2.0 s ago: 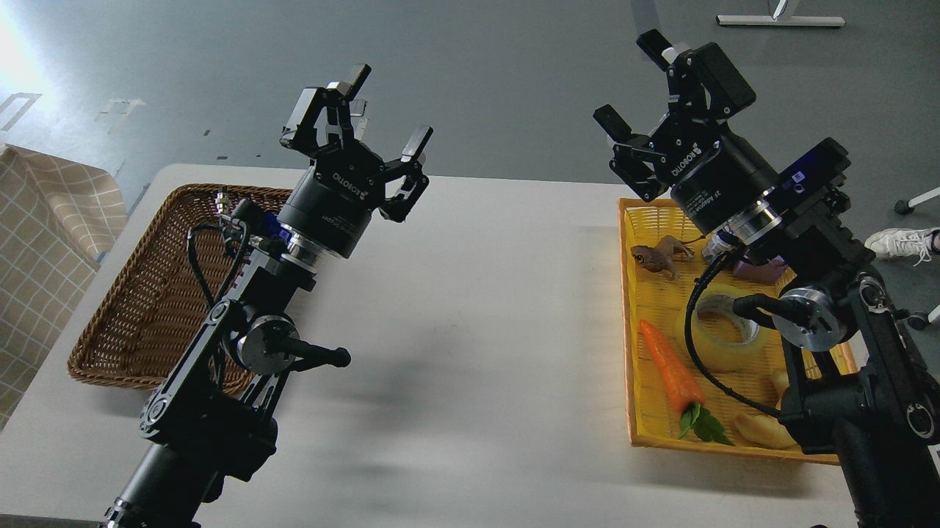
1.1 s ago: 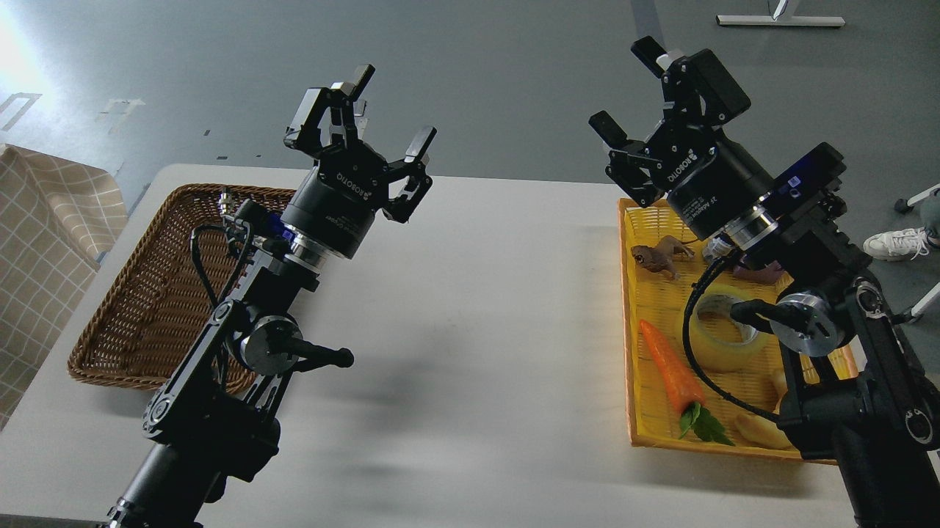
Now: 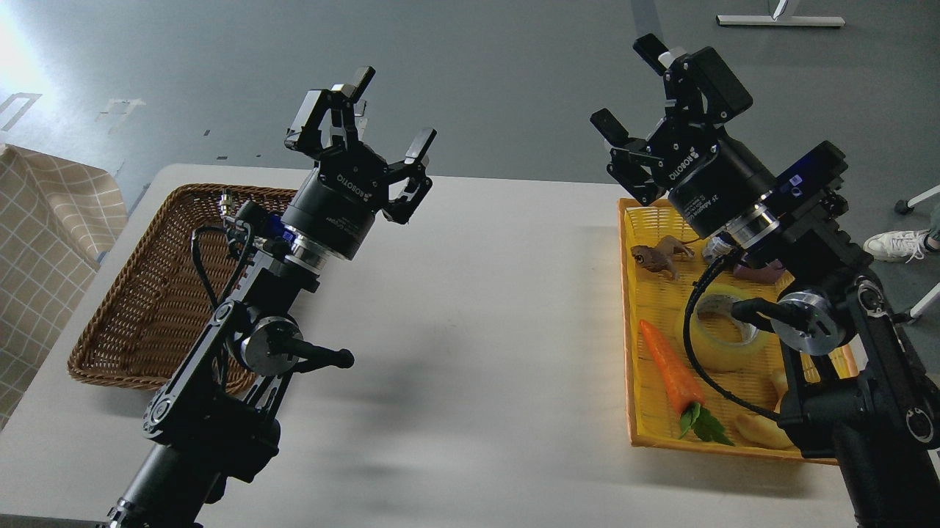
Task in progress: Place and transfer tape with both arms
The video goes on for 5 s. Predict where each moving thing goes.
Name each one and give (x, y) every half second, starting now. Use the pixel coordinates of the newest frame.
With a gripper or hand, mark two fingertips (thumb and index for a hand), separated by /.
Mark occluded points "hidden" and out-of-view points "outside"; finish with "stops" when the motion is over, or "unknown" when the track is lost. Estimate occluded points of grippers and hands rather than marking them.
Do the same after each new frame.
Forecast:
robot's right gripper: (642, 39)/(599, 108) (641, 37)/(597, 107) (637, 28)/(594, 99) (634, 24)/(595, 94) (700, 40)/(686, 100) (784, 18)/(768, 79) (787, 87)/(814, 123) (764, 211)/(826, 215) (763, 261)/(814, 266) (749, 297)/(805, 304) (737, 312)/(791, 317)

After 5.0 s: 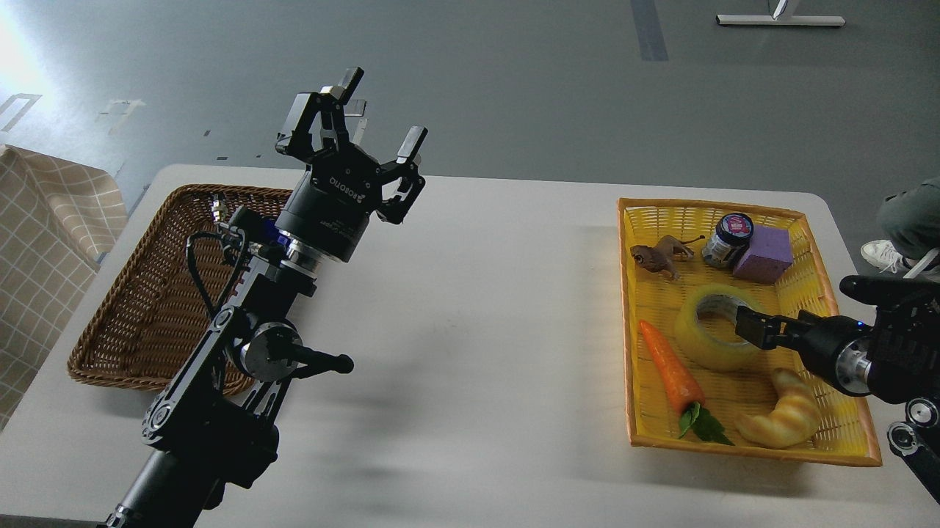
yellow tape roll: (723, 327) (723, 327) (723, 327) (720, 325) (714, 315) (717, 301) (739, 203) (643, 195) (525, 230) (466, 267) (477, 265)
robot's left gripper: (355, 71)/(415, 125) (355, 71)/(415, 124) (355, 73)/(415, 126) (358, 73)/(417, 126) (358, 74)/(416, 127) (357, 76)/(416, 129) (357, 75)/(416, 128) (358, 74)/(417, 127) (353, 73)/(412, 126) (343, 68)/(403, 121) (335, 66)/(396, 118)
robot's right gripper: (738, 312)/(792, 316) (718, 310)/(769, 314) (726, 312)/(763, 314) (729, 312)/(753, 314) (743, 302)/(754, 303) (749, 293)/(756, 294) (779, 195)/(787, 197) (656, 155)/(663, 157) (515, 189)/(521, 190) (493, 254)/(499, 253) (515, 254)/(521, 253)

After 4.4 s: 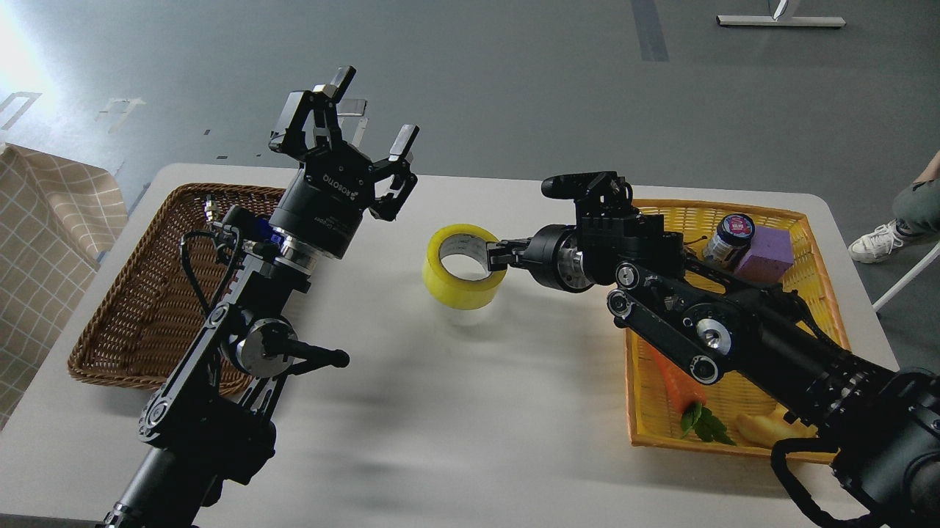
yellow tape roll: (464, 267) (475, 265) (485, 263) (480, 280) stops
bystander's hand: (914, 182)/(918, 188) outside outside (871, 182)/(871, 192) outside outside outside outside outside outside outside
robot's left gripper: (347, 70)/(407, 123) (336, 66)/(397, 118) (335, 66)/(396, 118) (335, 67)/(396, 119) (336, 63)/(396, 116) (336, 63)/(395, 117) (339, 66)/(396, 120) (333, 53)/(394, 108) (305, 35)/(363, 93) (304, 38)/(363, 98) (381, 99)/(396, 153)
robot's right gripper: (489, 249)/(496, 249) (512, 258)/(519, 256) (511, 245)/(521, 244) (488, 257)/(526, 253) (468, 228)/(517, 236) (438, 123)/(484, 150) outside/(611, 63) (735, 18)/(658, 89) (707, 31)/(636, 102) (706, 19)/(634, 93) (707, 2)/(634, 79)

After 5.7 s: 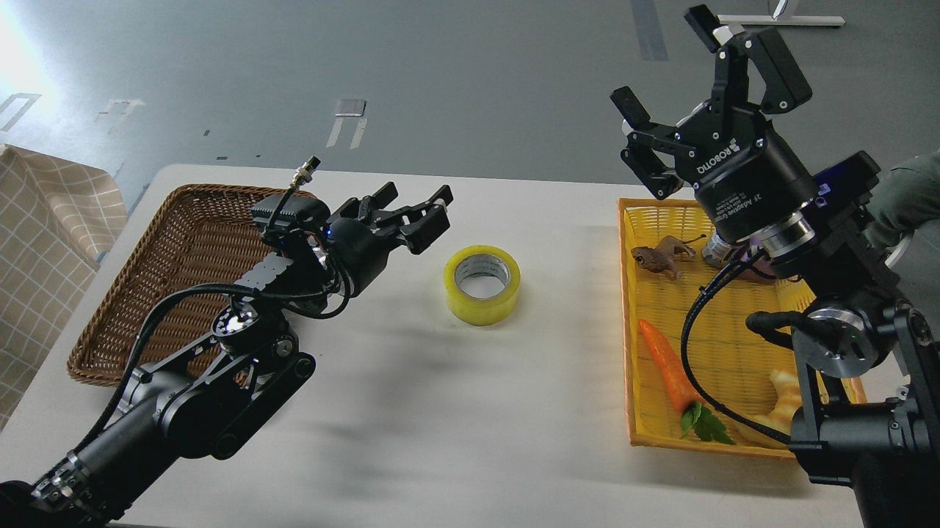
yellow tape roll: (483, 285) (483, 285) (483, 285) (483, 285) (483, 285) (483, 285) (488, 286) (492, 283) (484, 243) (475, 203) (341, 157)
robot's left gripper: (445, 189)/(396, 189) (487, 232)/(436, 213) (497, 245)/(447, 226) (495, 264)/(446, 246) (486, 270)/(437, 253) (468, 271)/(431, 259) (460, 259)/(437, 251) (484, 264)/(484, 264) (487, 256)/(487, 256) (453, 176)/(453, 176) (314, 126)/(314, 126)
robot's right gripper: (693, 10)/(621, 86) (704, 2)/(627, 79) outside/(636, 74) outside/(642, 72) (727, 4)/(646, 80) (730, 6)/(648, 82) (729, 24)/(649, 97) (751, 35)/(670, 105) (767, 35)/(684, 104) stops

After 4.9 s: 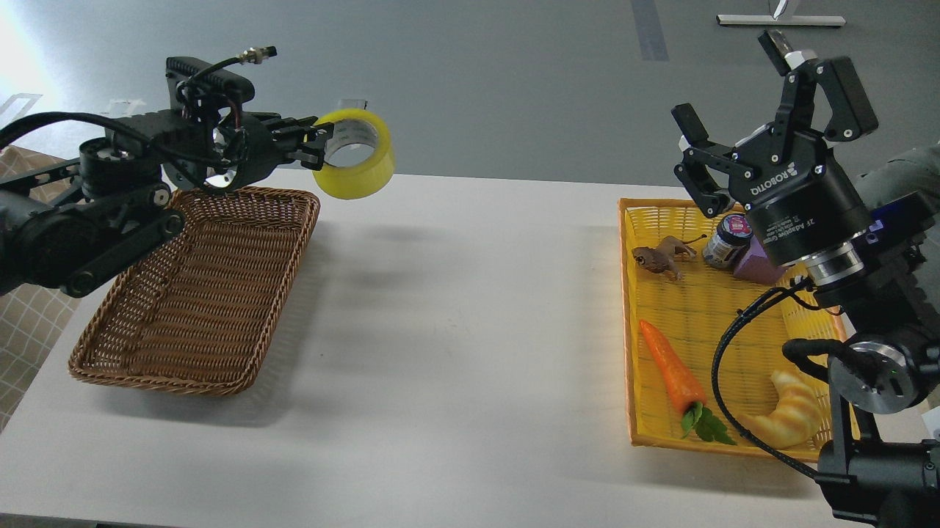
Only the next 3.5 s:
yellow tape roll: (352, 153) (244, 198) (209, 234) (203, 261) (220, 271) stops
robot's left gripper: (332, 128)/(332, 128) (205, 166)/(205, 166) (150, 226)/(150, 226) (161, 247)/(161, 247) (212, 252)/(162, 243) (186, 203)/(136, 206) (287, 107)/(275, 145) outside/(423, 49)

